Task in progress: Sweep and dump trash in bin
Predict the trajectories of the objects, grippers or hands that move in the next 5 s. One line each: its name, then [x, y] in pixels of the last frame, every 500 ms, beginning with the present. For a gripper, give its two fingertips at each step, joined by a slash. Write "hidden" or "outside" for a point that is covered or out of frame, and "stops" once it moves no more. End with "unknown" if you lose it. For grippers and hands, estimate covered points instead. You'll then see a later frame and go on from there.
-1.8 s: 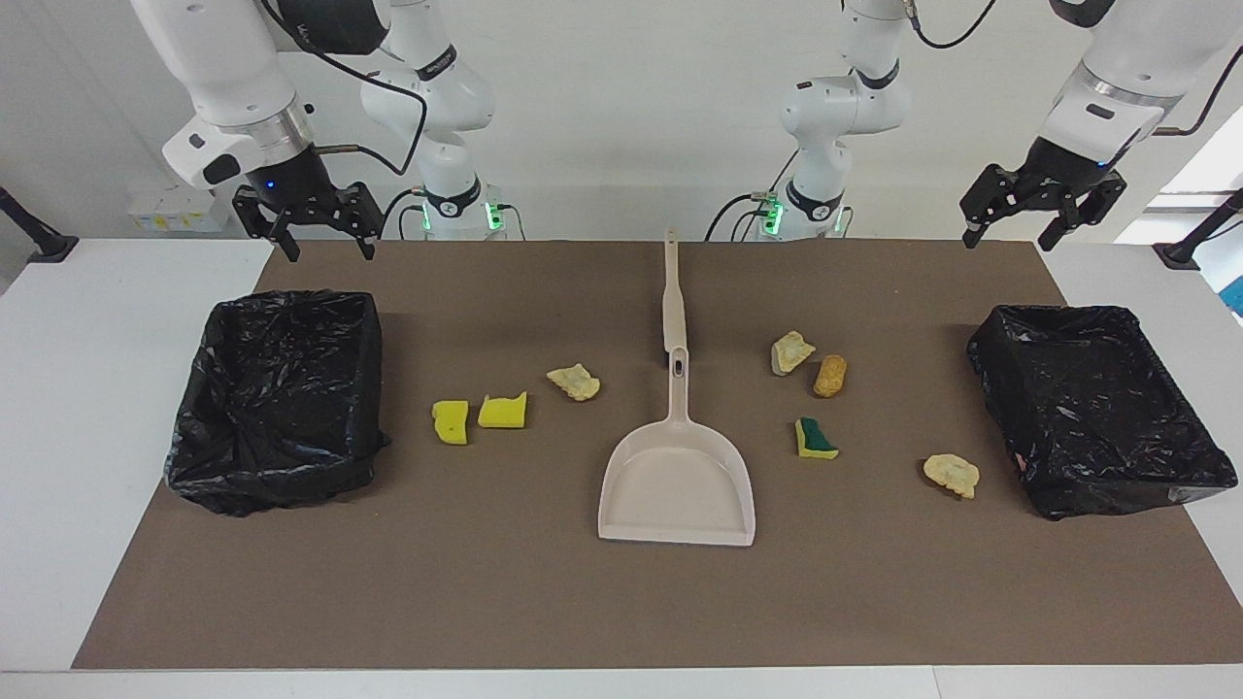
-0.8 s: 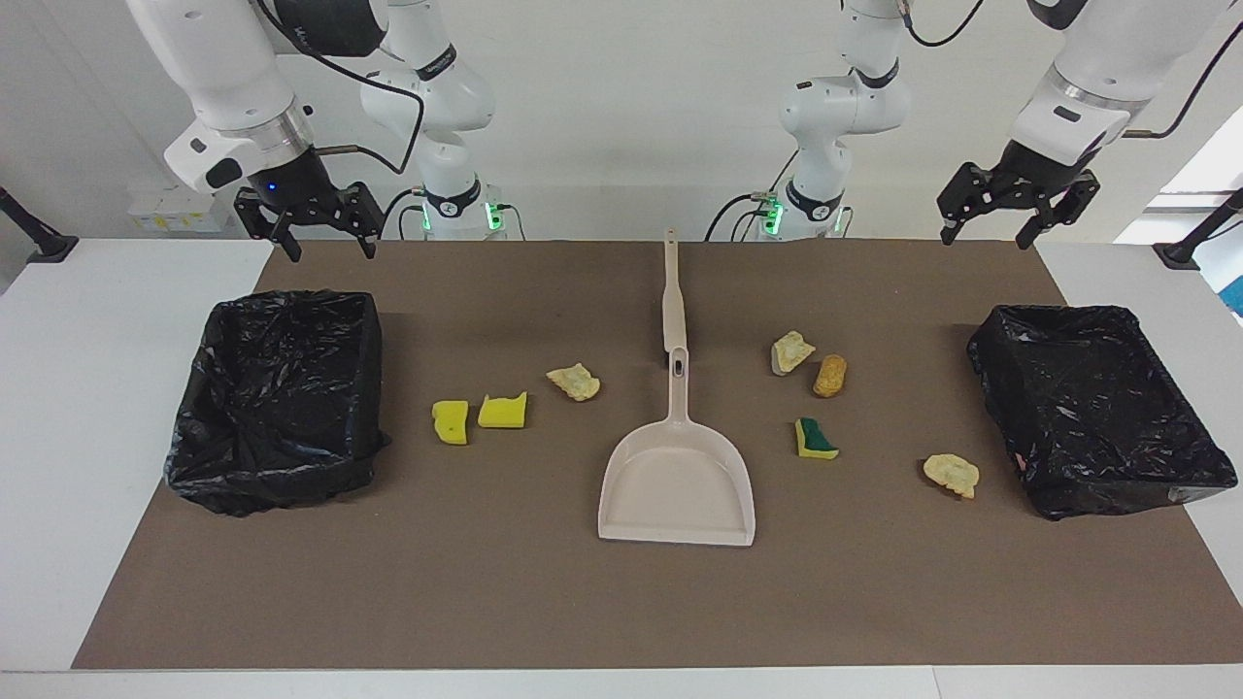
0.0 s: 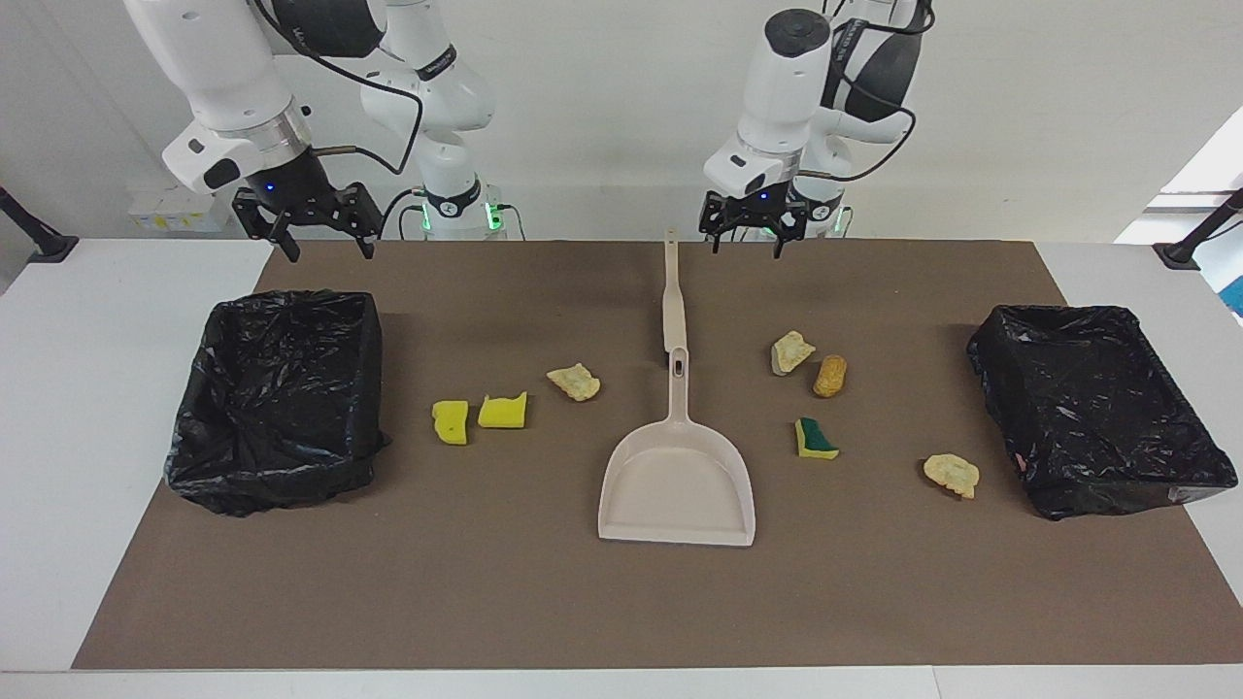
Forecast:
beige dustpan: [676, 472] [676, 472] [676, 472] [676, 472] [676, 472] [676, 472] [676, 472] [676, 472] [681, 475] [651, 476] [628, 436]
beige hand brush: [672, 301] [672, 301] [671, 302] [683, 301] [739, 312] [852, 377] [971, 443] [1000, 464] [935, 442] [853, 406] [840, 404]
pale oval pastry piece: [950, 474] [950, 474] [950, 474] [950, 474] [950, 474] [950, 474] [950, 474] [950, 474] [894, 449] [820, 413] [798, 404]
green and yellow sponge piece: [814, 439] [814, 439] [814, 439] [814, 439] [814, 439] [814, 439] [814, 439] [814, 439] [814, 439] [797, 436] [788, 436]
robot's left gripper: [714, 251]/[770, 255] [653, 268]/[700, 271] [659, 273]/[690, 275] [667, 272]/[680, 273] [721, 268]/[734, 266] [832, 332]/[847, 330] [941, 390]/[957, 387] [986, 412]/[1003, 410] [924, 390]/[940, 390] [844, 355]/[859, 356] [834, 350]/[849, 352]
robot's right gripper: [298, 257]/[367, 255] [304, 257]/[371, 255] [311, 262]/[377, 259] [297, 261]/[363, 260] [337, 294]/[404, 288] [451, 368]/[513, 361] [588, 375]/[645, 371] [656, 388]/[701, 386] [666, 396]/[688, 395] [622, 394]/[640, 390] [544, 389]/[557, 376]

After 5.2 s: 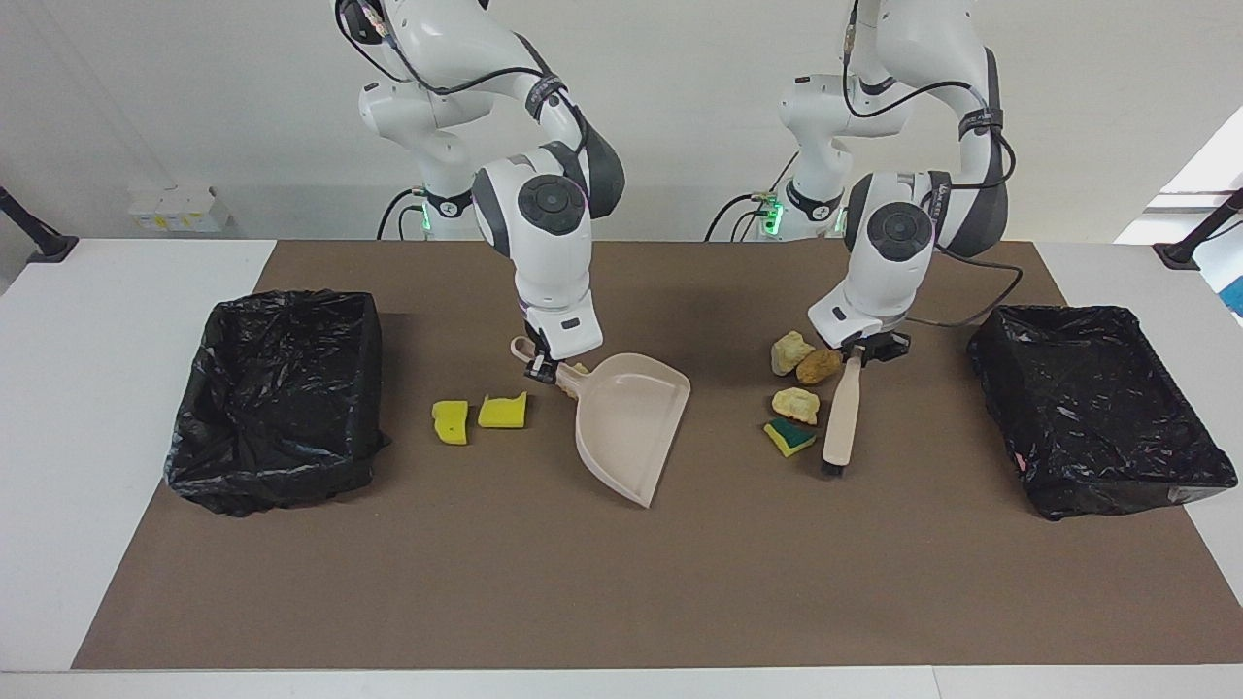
beige dustpan: [623, 417] [639, 400] [654, 398] [662, 401] [667, 401] [671, 395] [682, 386] [687, 385] [686, 386] [679, 397] [662, 412]
beige hand brush: [843, 408] [862, 415] [831, 408] [742, 380] [717, 349] [786, 310] [859, 302] [827, 318] [773, 324] [722, 337] [726, 328]
pale oval pastry piece: [796, 404] [796, 404] [794, 404] [709, 382] [669, 366] [675, 362] [690, 353] [697, 352] [697, 353] [662, 380] [641, 395]
green and yellow sponge piece: [787, 437] [787, 437] [787, 437] [712, 431] [667, 423] [677, 418] [686, 408] [693, 406] [691, 408] [676, 424] [655, 441]
pale bread chunk: [790, 351] [790, 351] [790, 351] [790, 351] [790, 351] [790, 351] [790, 351] [790, 351] [752, 349] [697, 378] [677, 393]
golden brown nugget: [818, 367] [818, 367] [818, 367] [818, 367] [818, 367] [818, 367] [818, 367] [818, 367] [761, 375] [712, 414] [689, 433]
robot's left gripper: [848, 360]/[863, 363] [866, 363]/[881, 365] [824, 357]/[839, 359] [721, 326]/[734, 328] [696, 312]/[709, 313] [774, 248]/[788, 245] [824, 269]/[835, 263] [792, 293]/[802, 287] [742, 293]/[754, 290] [695, 303]/[708, 302] [701, 292]/[714, 291]
robot's right gripper: [549, 381]/[558, 366] [569, 384]/[570, 368] [584, 392]/[583, 376] [591, 404]/[589, 389] [592, 408]/[590, 393] [594, 397]/[591, 382] [608, 385]/[607, 371] [616, 382]/[615, 367] [614, 383]/[613, 368] [605, 390]/[606, 376] [584, 400]/[586, 386]

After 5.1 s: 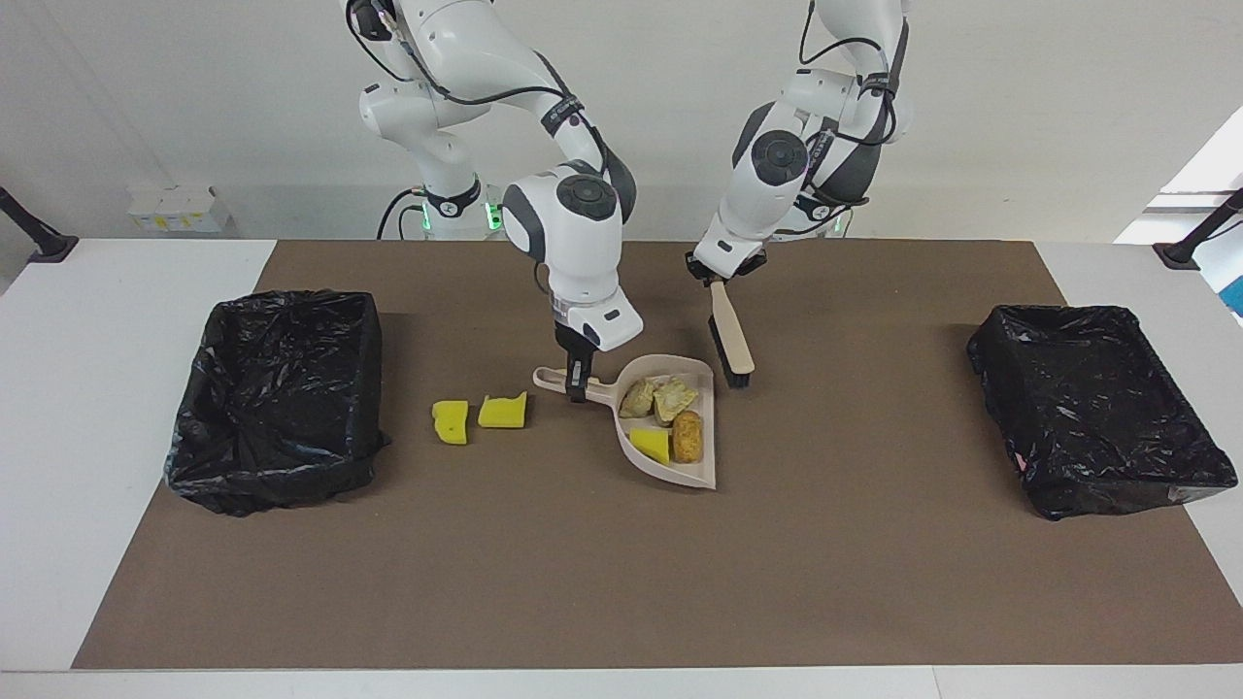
beige dustpan: [658, 415] [584, 401] [454, 387] [306, 366] [217, 350] [196, 340] [201, 328] [285, 346] [360, 390] [491, 414] [615, 429]
beige hand brush: [728, 326] [726, 288] [693, 274] [681, 278] stops
pale oval pastry piece: [637, 398] [566, 384] [436, 369] [295, 349] [268, 348] [292, 358] [321, 366] hidden hidden [324, 367] [324, 367]
green and yellow sponge piece: [651, 445] [580, 432] [444, 420] [293, 399] [221, 388] [232, 390] [278, 394] hidden [286, 388] stops
pale bread chunk: [674, 396] [607, 382] [481, 369] [345, 352] [321, 351] [330, 369] [334, 392] hidden hidden [334, 394] [334, 394]
golden brown nugget: [686, 437] [619, 425] [488, 414] [339, 399] [290, 411] [290, 426] stops
robot's left gripper: [708, 284]/[721, 282] [703, 248]/[717, 246] [672, 238]/[684, 237] [663, 250]/[675, 249] [654, 250]/[680, 247] [663, 254]/[711, 251] [744, 248]/[801, 251] [828, 214]/[892, 220] [861, 203]/[928, 210] [878, 209]/[946, 214] [878, 207]/[946, 213]
robot's right gripper: [578, 402]/[580, 387] [496, 391]/[498, 375] [364, 388]/[368, 370] [188, 347]/[198, 329] [79, 309]/[89, 290] [109, 299]/[121, 281] [99, 274]/[110, 257] [182, 294]/[195, 279] [284, 314]/[305, 304] [463, 334]/[483, 328] [594, 340]/[613, 337]

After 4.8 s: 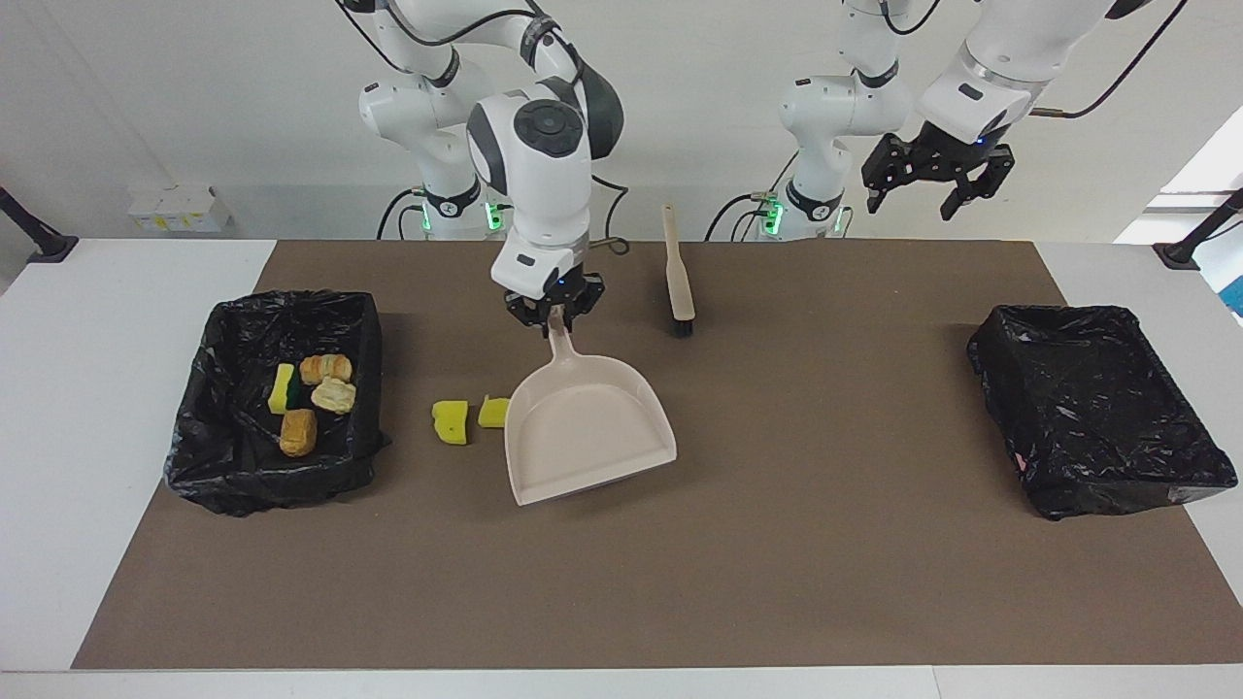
beige dustpan: [583, 419] [659, 443] [682, 452] [682, 452] [682, 452] [682, 452] [682, 452] [682, 452] [682, 452] [683, 435] [676, 409]
beige hand brush: [678, 280] hidden hidden hidden [678, 280] [678, 280] [676, 278] [653, 272] [583, 297] [497, 337] [423, 369]
robot's left gripper: [878, 208]/[946, 213] [877, 207]/[946, 213] [875, 218]/[945, 225] [851, 305]/[920, 314] [753, 365]/[818, 372] [664, 373]/[718, 377] [664, 378]/[715, 381] [662, 379]/[706, 382] [667, 380]/[698, 382] [686, 373]/[703, 376] [713, 338]/[727, 346]
robot's right gripper: [542, 334]/[562, 330] [650, 359]/[668, 358] [662, 374]/[693, 374] [663, 340]/[715, 338] [673, 258]/[719, 260] [666, 237]/[706, 239] [666, 244]/[691, 245] [653, 238]/[665, 239] [595, 251]/[608, 255] [508, 290]/[522, 294] [420, 323]/[435, 325]

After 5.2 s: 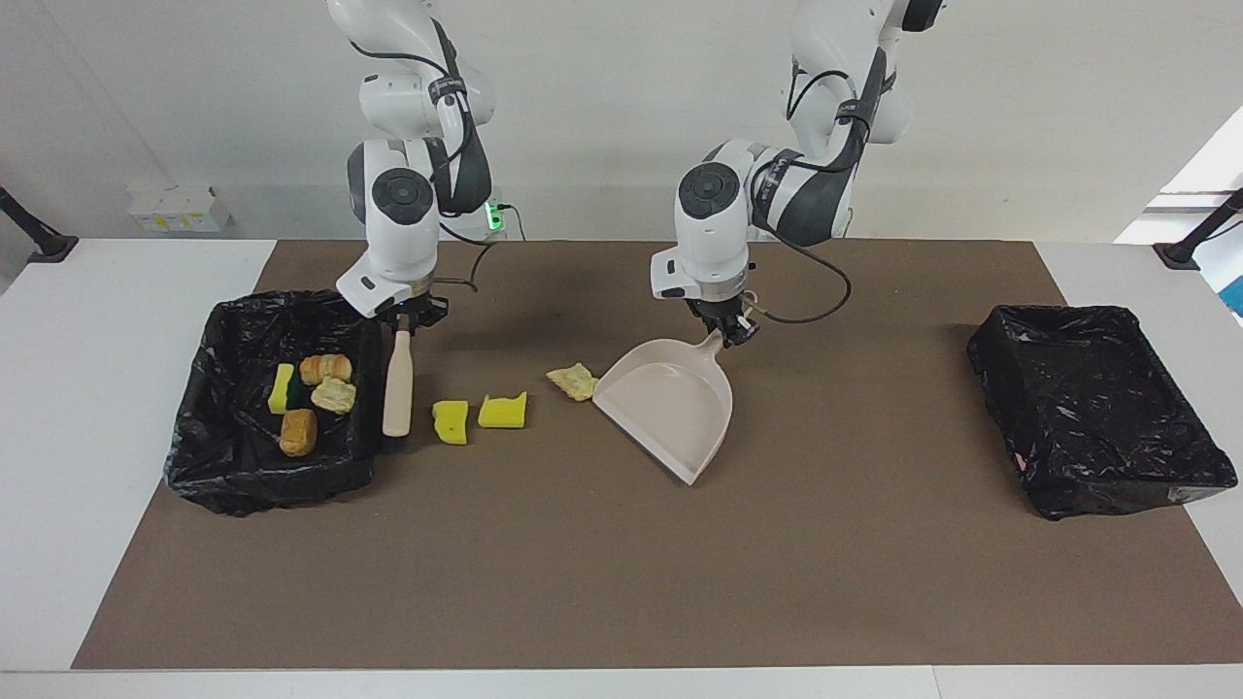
beige dustpan: [672, 398] [663, 378] [648, 371] [645, 375] [657, 380] [689, 389] [798, 394] [959, 391] [1098, 377] [1157, 360] [1195, 334]
beige hand brush: [398, 379] [443, 378] [520, 364] [581, 350] [593, 342] [575, 337] [616, 317] [657, 301] stops
pale bread wedge: [573, 382] [572, 375] [586, 366] [610, 353] [643, 351] [678, 360] [783, 363] [936, 361] [1052, 349] [1074, 340] [1055, 341]
yellow sponge piece: [451, 421] [473, 417] [551, 402] [615, 387] [644, 385] [666, 395] [770, 397] [936, 396] [1069, 381] [1108, 370] [1126, 369]
yellow sponge piece: [503, 412] [508, 411] [587, 397] [648, 378] [677, 379] [710, 390] [818, 396] [985, 391] [1123, 372] [1172, 356] [1191, 340]
robot's left gripper: [715, 335]/[729, 345] [716, 326]/[726, 338] [703, 324]/[712, 336] [699, 333]/[707, 345] [713, 343]/[720, 356] [744, 356]/[751, 370] [871, 363]/[879, 378] [1041, 350]/[1056, 364] [1199, 323]/[1217, 336] outside outside
robot's right gripper: [398, 331]/[413, 332] [434, 329]/[448, 328] [506, 318]/[519, 317] [575, 304]/[589, 301] [555, 296]/[569, 293] [542, 290]/[556, 287] [594, 274]/[608, 272] [653, 258]/[666, 258] [646, 266]/[682, 266] [592, 268]/[646, 266] [478, 305]/[538, 294]

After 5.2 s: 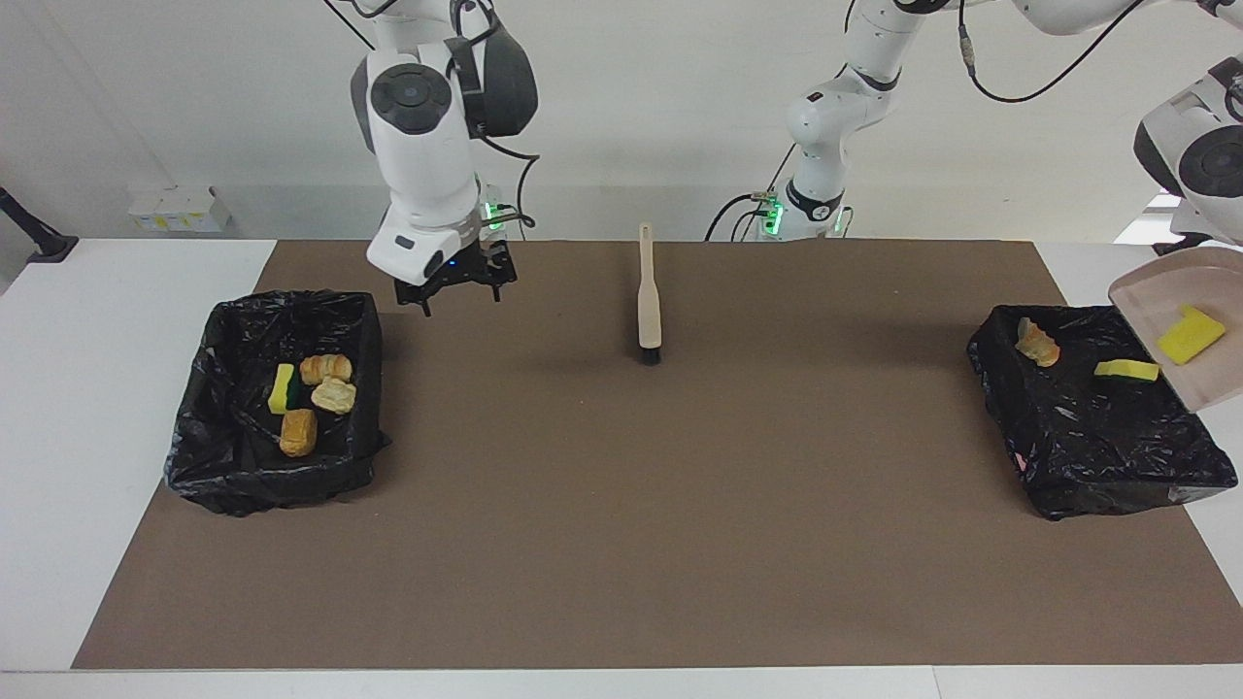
beige dustpan: [1204, 322] [1188, 316] [1171, 340] [1101, 353] [925, 417] [777, 451] [693, 455] [664, 454] stops
yellow sponge piece: [1191, 334] [1153, 328] [1072, 353] hidden [1068, 351] stops
robot's left gripper: outside outside outside [1179, 271]/[1199, 286] [973, 336]/[993, 347] [776, 373]/[795, 378] [683, 375]/[701, 376] [645, 386]/[665, 386] [651, 385]/[707, 384] [778, 337]/[843, 338] [892, 246]/[963, 247]
robot's right gripper: [428, 312]/[491, 299] [296, 309]/[365, 306] [260, 279]/[327, 281] [276, 282]/[344, 281] stops

